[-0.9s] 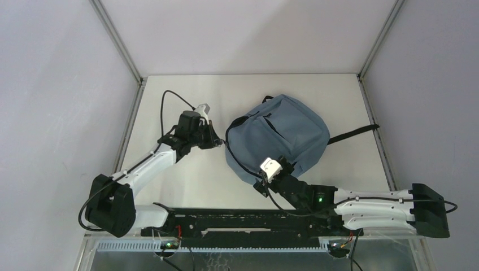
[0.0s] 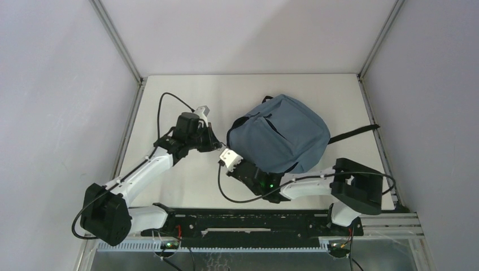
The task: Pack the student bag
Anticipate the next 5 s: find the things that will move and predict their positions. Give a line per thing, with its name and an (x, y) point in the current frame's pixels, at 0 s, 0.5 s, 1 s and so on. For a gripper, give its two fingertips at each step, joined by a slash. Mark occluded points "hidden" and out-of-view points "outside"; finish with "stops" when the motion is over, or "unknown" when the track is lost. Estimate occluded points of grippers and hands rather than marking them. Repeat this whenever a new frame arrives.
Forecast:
blue-grey backpack: (278, 138) (282, 141) (285, 143) (285, 143) (286, 146) (287, 152) (290, 153) stops
robot's left gripper: (220, 144)/(220, 144) (228, 135)/(228, 135) (241, 132)/(241, 132) (239, 139)/(239, 139) (238, 138)/(238, 138) (239, 143)/(239, 143) (248, 139)/(248, 139) (254, 134)/(254, 134) (247, 131)/(251, 131) (230, 114)/(245, 115) (250, 159)/(263, 162)
robot's right gripper: (234, 160)/(234, 160) (253, 173)/(253, 173) (255, 189)/(266, 175) (237, 169)/(252, 156) (240, 159)/(240, 159) (251, 178)/(251, 178) (262, 182)/(262, 182) (264, 184)/(264, 184) (260, 193)/(267, 183) (290, 135)/(307, 135) (309, 135)/(317, 139)

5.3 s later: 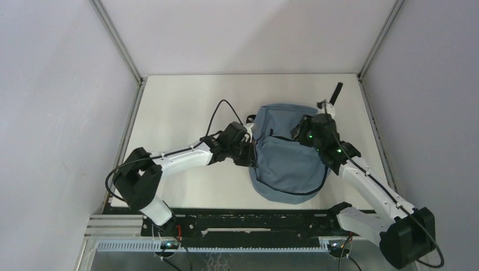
blue-grey backpack: (291, 153) (291, 153) (291, 153) (291, 153) (291, 153) (291, 153) (292, 153) (289, 153) (285, 153) (279, 144) (279, 137)
robot's left gripper: (257, 166)/(257, 166) (253, 166)/(260, 167) (243, 157)/(252, 158) (238, 148)/(246, 148) (252, 137)/(262, 138) (259, 136)/(269, 141) (272, 135)/(272, 135) (265, 138)/(265, 138) (259, 139)/(259, 139) (256, 130)/(256, 130) (222, 96)/(239, 96)
robot's right gripper: (292, 131)/(300, 133) (269, 132)/(275, 134) (272, 135)/(272, 135) (271, 129)/(271, 129) (276, 129)/(276, 129) (275, 128)/(275, 128) (280, 128)/(280, 128) (298, 132)/(298, 132) (319, 136)/(319, 136) (314, 133)/(314, 133) (324, 103)/(340, 116)

